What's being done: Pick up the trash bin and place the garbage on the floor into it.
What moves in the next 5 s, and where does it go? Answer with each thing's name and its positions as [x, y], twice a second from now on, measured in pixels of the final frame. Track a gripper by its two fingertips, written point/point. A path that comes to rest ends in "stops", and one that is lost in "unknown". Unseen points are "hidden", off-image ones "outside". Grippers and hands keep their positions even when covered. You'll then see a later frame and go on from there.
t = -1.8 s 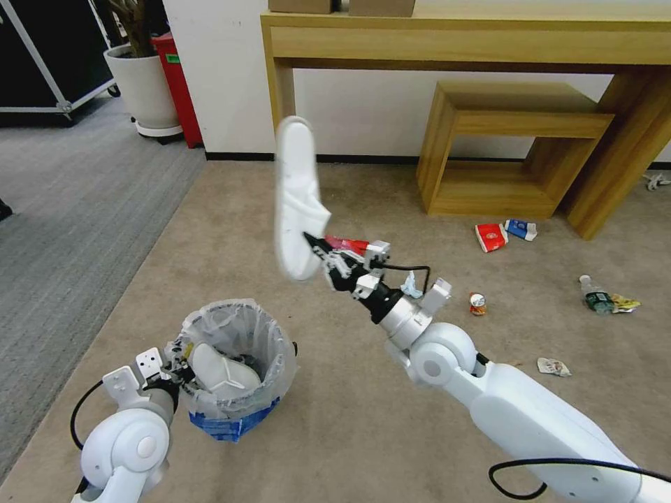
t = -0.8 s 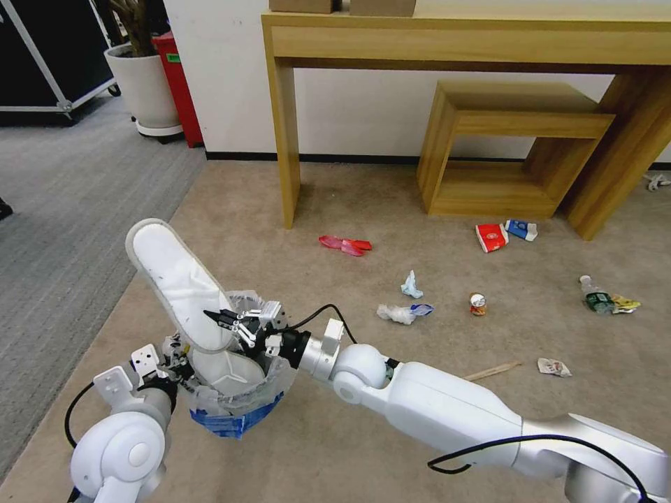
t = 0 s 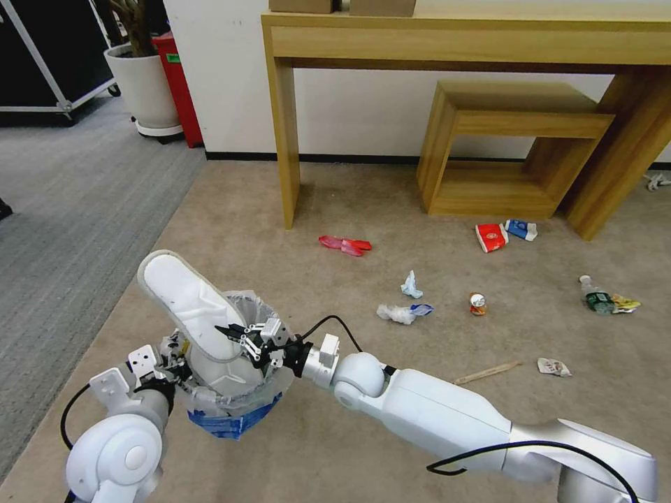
trash bin with plastic liner: [231, 363] [230, 364] [229, 366] [217, 371] [206, 375] stops
white slipper: [195, 306] [213, 332] [232, 358] [220, 363] [209, 367] stops
wooden stick: [485, 374] [485, 374] [485, 374] [485, 374] [485, 374] [485, 374] [486, 377] [492, 388] [499, 406] [506, 425] [515, 449]
white and blue plastic wrapper: [405, 313] [405, 313] [405, 313] [405, 313] [405, 313] [405, 313] [405, 315] [406, 324] [409, 338] [412, 352] [416, 368]
crumpled light blue tissue: [411, 285] [411, 285] [411, 285] [411, 285] [411, 285] [411, 285] [411, 287] [414, 296] [416, 307] [419, 319] [424, 333]
robot's left gripper: [183, 358]/[184, 358] [185, 358]/[185, 358] [179, 361]/[179, 361] [167, 362]/[167, 361] [149, 367]/[150, 367] [144, 366]/[144, 366] stops
robot's right gripper: [216, 325]/[216, 325] [229, 318]/[218, 335] [278, 247]/[244, 267] [423, 190]/[383, 190] [501, 240]/[455, 235] [533, 264]/[483, 258] [536, 274]/[487, 268] [528, 274]/[482, 269] [525, 274]/[480, 269] stops

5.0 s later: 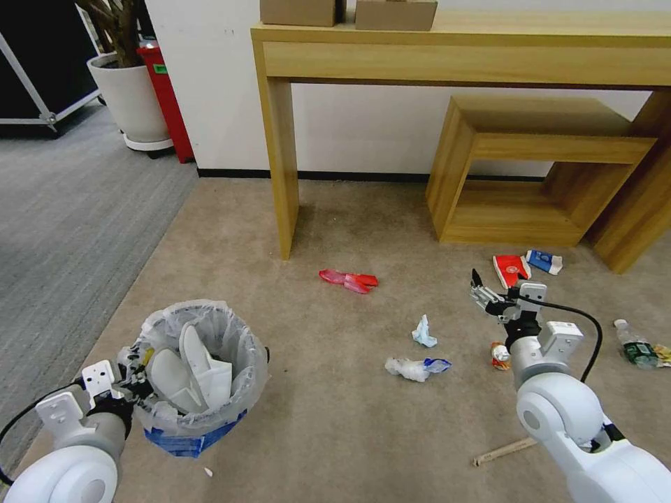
wooden stick: [515, 449] [518, 453] [518, 453] [518, 453] [518, 453] [518, 453] [518, 453] [518, 454] [521, 448] [516, 375] [458, 204]
robot's right gripper: [521, 276]/[475, 271] [519, 276]/[474, 270] [517, 280]/[473, 272] [532, 346]/[495, 318] [563, 431]/[535, 387] [534, 477]/[506, 431] [526, 484]/[498, 442] [515, 474]/[497, 450] [507, 465]/[506, 463] [517, 416]/[517, 416] [454, 240]/[454, 240]

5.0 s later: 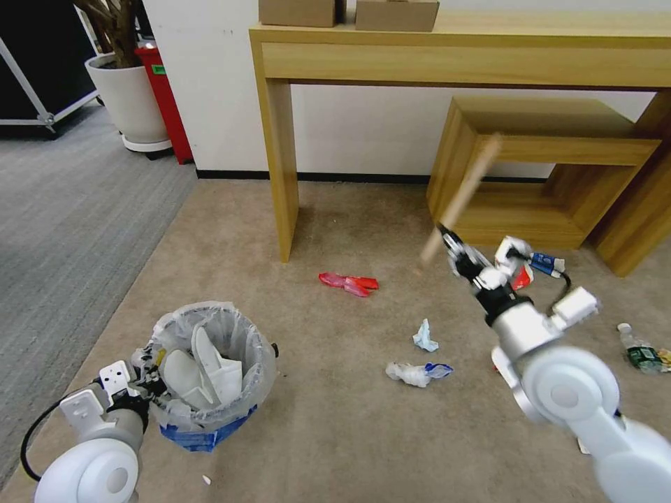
trash bin with plastic liner: [212, 374] [218, 372] [223, 370] [222, 370] [222, 370] [219, 371] [217, 373] [216, 374] [211, 370] [205, 366] [201, 363]
white slipper: [216, 367] [222, 364] [229, 362] [230, 362] [230, 362] [228, 363] [226, 364] [223, 365] [217, 360] [213, 356] [210, 353]
wooden stick: [458, 204] [356, 226] [255, 248] [222, 289] [197, 314] [196, 344] [199, 364] [197, 371] [191, 368] [186, 364] [183, 362]
robot's left gripper: [156, 369]/[156, 369] [166, 365]/[166, 365] [168, 364]/[168, 364] [167, 365]/[167, 365] [169, 365]/[169, 365] [167, 367]/[168, 366] [165, 368]/[165, 367] [159, 369]/[159, 369] [156, 367]/[156, 367] [147, 357]/[147, 357] [144, 358]/[144, 358]
robot's right gripper: [454, 240]/[454, 240] [344, 227]/[344, 227] [260, 277]/[260, 277] [231, 313]/[231, 313] [200, 339]/[200, 339] [207, 338]/[199, 348] [233, 306]/[205, 333] [333, 227]/[298, 237] [448, 214]/[410, 213] [555, 221]/[505, 213] [563, 273]/[511, 260]

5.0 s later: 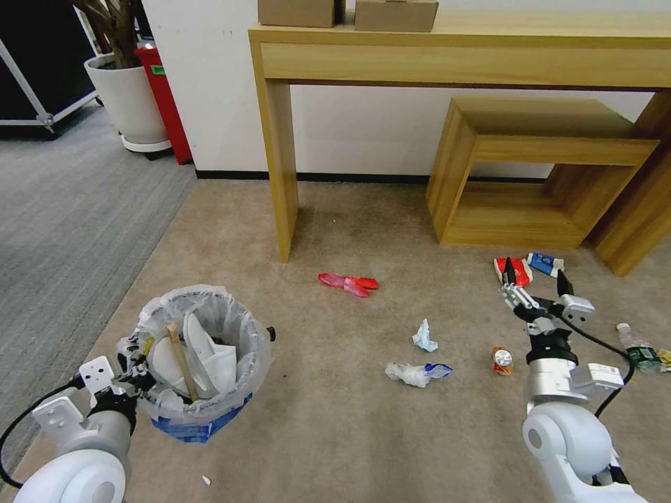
trash bin with plastic liner: [201, 363] [198, 365] [199, 368] [201, 371] [204, 373] [206, 374] [202, 374] [204, 373] [207, 371] [213, 367] [222, 362]
white slipper: [210, 353] [207, 355] [208, 359] [209, 361] [212, 364] [213, 366] [210, 366] [211, 365] [214, 363] [220, 358] [229, 352]
wooden stick: [183, 362] [180, 365] [181, 367] [184, 370] [187, 373] [188, 374] [185, 374] [186, 373] [189, 371] [196, 367] [204, 362]
white and blue plastic wrapper: [417, 373] [417, 375] [421, 394] [425, 410] [425, 410] [425, 410] [423, 410] [428, 385] [419, 301] [352, 241] [250, 272]
crumpled light blue tissue: [425, 336] [425, 338] [428, 355] [431, 368] stops
robot's left gripper: [144, 358]/[144, 358] [141, 361]/[141, 361] [141, 364]/[141, 364] [144, 368]/[145, 367] [157, 369]/[157, 369] [152, 372]/[152, 372] [148, 374]/[148, 373] [150, 373]/[151, 372] [153, 371]/[153, 371] [160, 366]/[160, 365] [168, 359]/[168, 359]
robot's right gripper: [563, 273]/[511, 260] [545, 284]/[496, 273] [543, 283]/[495, 270] [500, 372]/[464, 341] [497, 437]/[465, 399] [450, 435]/[422, 400] [429, 422]/[409, 399] [427, 413]/[421, 407] [445, 303]/[445, 303] [351, 228]/[351, 228] [243, 268]/[242, 269]

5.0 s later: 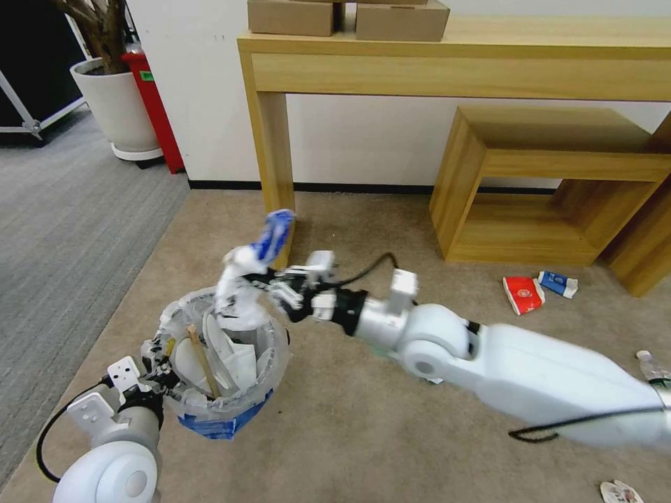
trash bin with plastic liner: [222, 362] [217, 357] [211, 355] [210, 355] [212, 356] [214, 357] [217, 355] [220, 353] [213, 354] [208, 355] [204, 357]
white slipper: [229, 352] [226, 349] [220, 347] [220, 347] [222, 348] [224, 347] [226, 342] [229, 336] [220, 336] [217, 338] [213, 339]
wooden stick: [204, 362] [201, 358] [196, 356] [196, 355] [198, 356] [200, 357] [200, 355] [200, 353] [192, 353] [187, 354] [181, 356]
white and blue plastic wrapper: [250, 272] [212, 313] [191, 329] [208, 333] [212, 334] [216, 337] [228, 348] [240, 365] [232, 367] [228, 368] [224, 370]
robot's left gripper: [168, 359]/[168, 359] [164, 356]/[164, 356] [157, 354]/[158, 354] [158, 355]/[158, 355] [160, 357]/[160, 357] [163, 357]/[163, 356] [165, 354]/[165, 354] [169, 352]/[169, 352] [160, 354]/[160, 354] [151, 353]/[151, 353] [149, 355]/[149, 355]
robot's right gripper: [243, 268]/[242, 269] [204, 310]/[204, 311] [181, 329]/[181, 329] [201, 328]/[198, 332] [223, 310]/[201, 338] [237, 300]/[205, 343] [239, 296]/[211, 341] [231, 273]/[207, 322] [290, 186]/[245, 205] [475, 131]/[432, 124] [562, 196]/[513, 189]

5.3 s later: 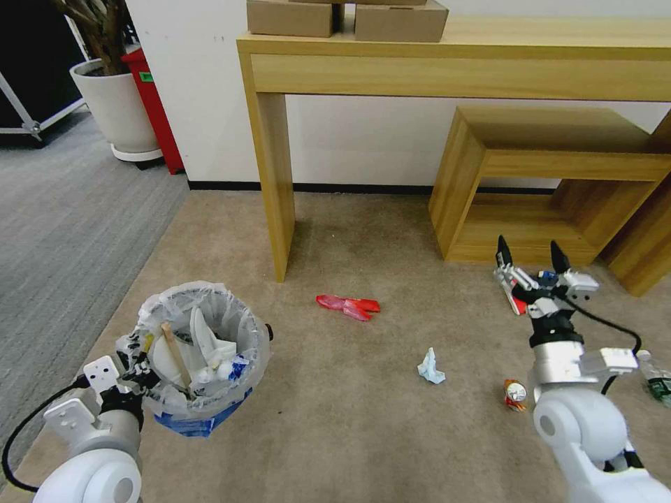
crumpled light blue tissue: [431, 368] [431, 368] [432, 374] [438, 399] [441, 411] [442, 417] [442, 417] [442, 417] [442, 417] [442, 417] [442, 409]
robot's right gripper: [558, 240]/[506, 234] [551, 265]/[500, 258] [544, 269]/[494, 262] [547, 269]/[496, 261] [544, 269]/[494, 262] [531, 289]/[486, 274] [517, 390]/[474, 368] [486, 428]/[445, 410] [465, 426]/[427, 411] [446, 421]/[416, 410] [436, 416]/[427, 412]

